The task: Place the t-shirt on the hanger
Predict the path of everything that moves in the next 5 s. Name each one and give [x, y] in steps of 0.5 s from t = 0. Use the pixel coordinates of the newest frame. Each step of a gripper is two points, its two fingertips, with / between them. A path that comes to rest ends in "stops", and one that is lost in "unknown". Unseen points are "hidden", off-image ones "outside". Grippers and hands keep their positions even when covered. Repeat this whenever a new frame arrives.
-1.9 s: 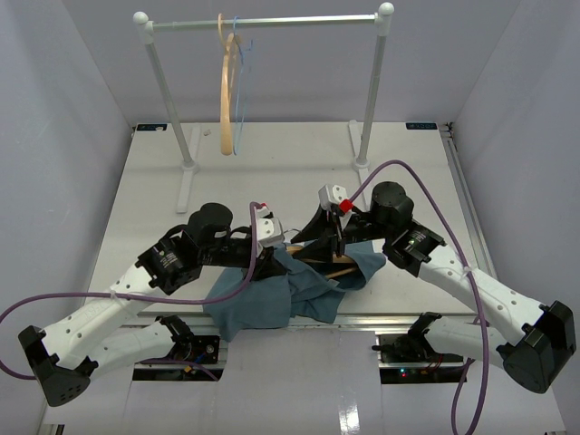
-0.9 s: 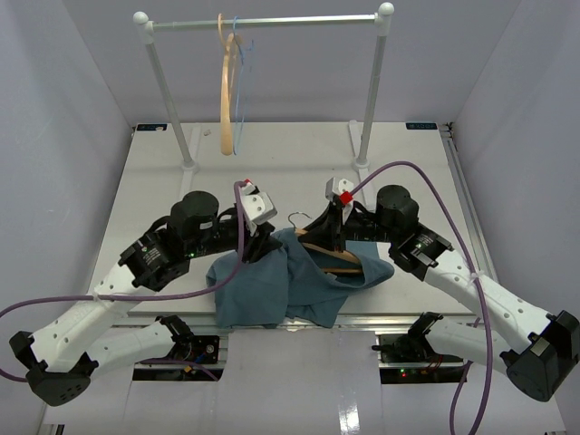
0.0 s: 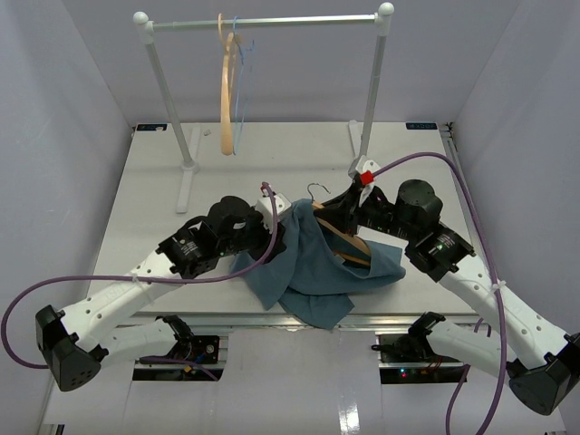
wooden hanger with metal hook: [316, 234] [325, 237] [334, 239] [330, 240] [326, 234] [323, 225] [320, 215] [320, 213] [321, 217] [322, 224] [317, 221]
robot's left gripper: [277, 236]/[286, 247] [281, 227]/[281, 227] [253, 197]/[253, 197] [243, 191]/[243, 191] [223, 193]/[223, 193] [235, 192]/[249, 200] [237, 201]/[250, 209] [235, 203]/[244, 208] [235, 182]/[235, 182] [229, 177]/[233, 179] [242, 178]/[255, 190]
robot's right gripper: [315, 209]/[317, 207] [323, 210]/[324, 207] [332, 219]/[334, 216] [333, 226]/[335, 223] [338, 224]/[339, 220] [334, 213]/[336, 210] [333, 200]/[335, 197] [334, 201]/[336, 198] [333, 207]/[335, 204] [338, 214]/[340, 211] [331, 209]/[332, 206]

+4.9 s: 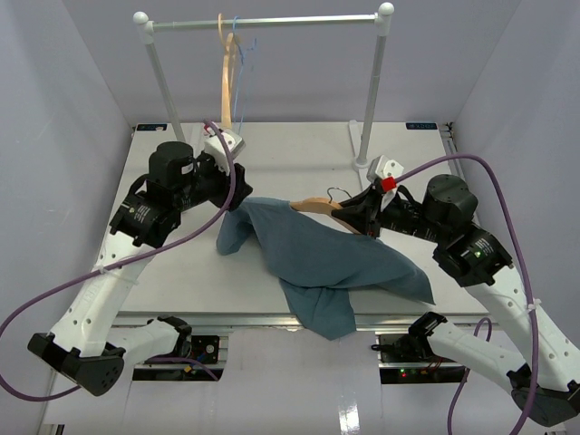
blue t-shirt: [322, 260] [319, 261] [317, 262] [320, 262] [323, 262] [322, 262] [320, 259] [313, 253] [288, 240] [264, 233] [274, 215]
wooden hanger with metal hook: [317, 221] [313, 218] [309, 215] [314, 213] [318, 211] [316, 211] [313, 203] [304, 193] [274, 174] [252, 145] [272, 124]
robot's left gripper: [239, 178]/[253, 188] [271, 190]/[276, 213] [280, 195]/[283, 217] [280, 207]/[281, 218] [285, 217]/[285, 227] [286, 222]/[286, 228] [283, 217]/[284, 222] [272, 210]/[275, 213] [247, 200]/[251, 203] [231, 171]/[236, 172] [256, 149]/[261, 151]
robot's right gripper: [332, 210]/[333, 207] [322, 206]/[323, 202] [317, 204]/[318, 201] [321, 203]/[322, 200] [321, 203]/[322, 199] [320, 205]/[321, 201] [323, 190]/[332, 175] [338, 177]/[353, 163] [354, 169]/[372, 157] [358, 175]/[376, 167] [357, 188]/[373, 181]

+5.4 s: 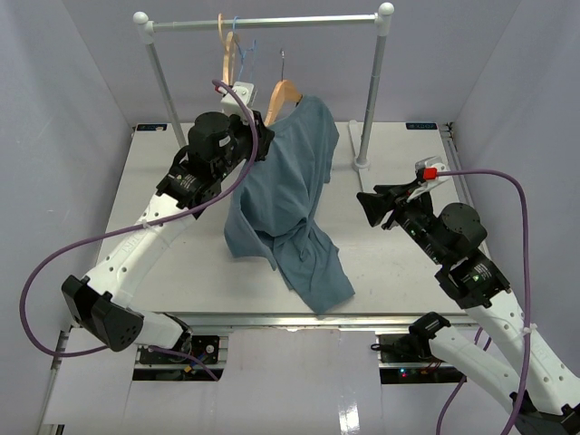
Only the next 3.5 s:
blue t-shirt: [286, 200] [294, 166] [304, 160] [307, 161] [309, 163] [308, 158] [307, 151] [308, 151]
wooden hanger with metal hook: [284, 106] [292, 70] [305, 65] [312, 68] stops
robot's left gripper: [267, 130]/[272, 131] [276, 96]/[282, 97] [291, 91]/[296, 92] [295, 88]/[300, 89] [297, 99]/[311, 105] [290, 123]/[290, 123] [281, 142]/[288, 144] [267, 179]/[289, 190]
robot's right gripper: [359, 192]/[374, 186] [360, 192]/[376, 186] [362, 195]/[378, 188] [362, 196]/[378, 190] [363, 196]/[379, 189] [364, 196]/[380, 190] [362, 198]/[379, 190] [344, 203]/[372, 193]

